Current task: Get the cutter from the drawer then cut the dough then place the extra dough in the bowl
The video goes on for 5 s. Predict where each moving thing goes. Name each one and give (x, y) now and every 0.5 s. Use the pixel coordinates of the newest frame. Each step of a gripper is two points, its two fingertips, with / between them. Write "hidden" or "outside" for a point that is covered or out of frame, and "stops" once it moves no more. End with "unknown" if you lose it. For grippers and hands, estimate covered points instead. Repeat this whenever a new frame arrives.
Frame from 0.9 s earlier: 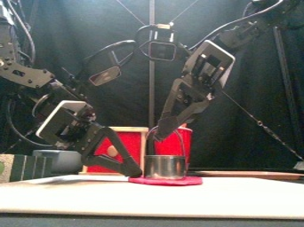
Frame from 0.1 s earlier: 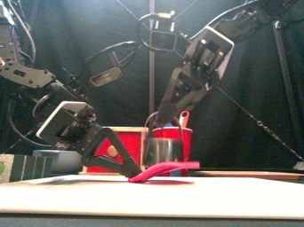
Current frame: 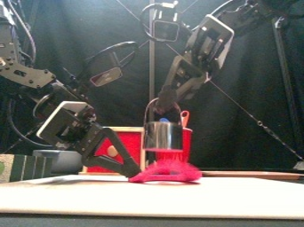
metal round cutter with handle: (163, 128) (203, 119) (245, 153) (243, 154) (245, 161) stops
pink dough: (167, 172) (166, 181) (157, 181) (157, 181) (157, 180) (158, 178) (157, 179) stops
robot's left gripper: (123, 169)/(120, 173) (123, 167)/(120, 171) (119, 161)/(116, 164) (118, 164)/(115, 166) (119, 163)/(115, 166) (127, 140)/(124, 139) (130, 131)/(128, 128) (137, 157)/(137, 154) (138, 162)/(136, 162) (140, 158)/(137, 156) (138, 167)/(134, 167)
robot's right gripper: (164, 89)/(162, 95) (211, 99)/(206, 105) (238, 122)/(231, 126) (237, 121)/(229, 126) (242, 118)/(226, 128) (226, 102)/(212, 115) (220, 98)/(208, 111) (220, 98)/(207, 112) (221, 102)/(208, 115) (221, 102)/(208, 115) (222, 105)/(209, 118)

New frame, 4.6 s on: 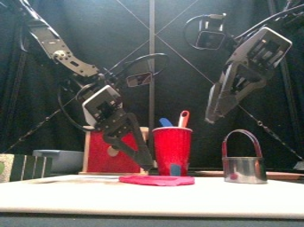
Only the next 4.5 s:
pink dough: (157, 181) (156, 181) (155, 181) (143, 154) (128, 121) (105, 96) (79, 112) (66, 132) hidden hidden
robot's left gripper: (139, 158)/(136, 156) (138, 168)/(134, 167) (136, 170)/(132, 170) (135, 147)/(131, 145) (126, 96)/(124, 91) (93, 82)/(93, 78) (72, 102)/(73, 100) (63, 120)/(64, 118) (65, 130)/(68, 128) (70, 123)/(74, 118)
robot's right gripper: (221, 103)/(208, 116) (221, 105)/(209, 118) (222, 105)/(209, 118) (222, 107)/(209, 119) (223, 109)/(210, 120) (225, 113)/(211, 123) (193, 100)/(185, 109) (172, 76)/(167, 89) (171, 80)/(167, 93) (170, 81)/(166, 94)

